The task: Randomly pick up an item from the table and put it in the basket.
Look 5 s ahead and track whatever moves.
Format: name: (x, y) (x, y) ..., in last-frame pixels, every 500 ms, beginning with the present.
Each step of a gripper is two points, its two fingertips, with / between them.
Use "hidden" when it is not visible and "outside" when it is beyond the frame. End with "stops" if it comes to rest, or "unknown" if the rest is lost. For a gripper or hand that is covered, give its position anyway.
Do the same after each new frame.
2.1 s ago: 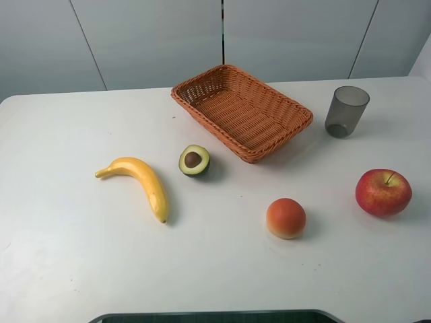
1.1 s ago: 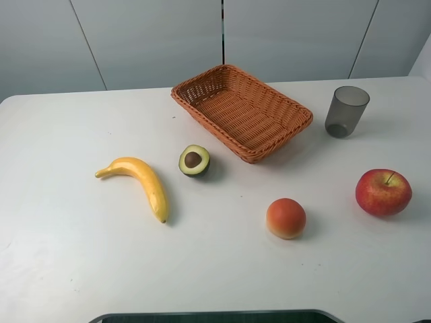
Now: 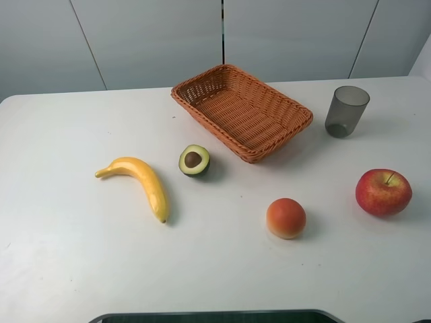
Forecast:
black two-finger robot gripper: outside outside (339, 107)/(386, 108) (218, 148)/(286, 149) (160, 158)/(223, 165) (165, 160)/(219, 173) (166, 155)/(216, 167) (167, 157)/(216, 168) (168, 159)/(216, 169) (170, 161)/(215, 169) (176, 162)/(209, 169)

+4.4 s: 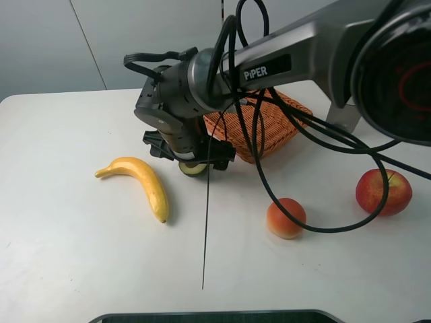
halved avocado with brown pit: (194, 161) (194, 161) (193, 161) (183, 161) (180, 147) (210, 120) (245, 108) (260, 114) (264, 123) stops
black two-finger robot gripper: (168, 160)/(217, 170) (176, 162)/(210, 169) (176, 162)/(208, 169) (166, 164)/(199, 167) (163, 156)/(197, 150) (192, 132)/(228, 120) (228, 119)/(262, 108) (241, 120)/(277, 109) (238, 114)/(285, 104) (267, 98)/(320, 95) (383, 104)/(404, 107)

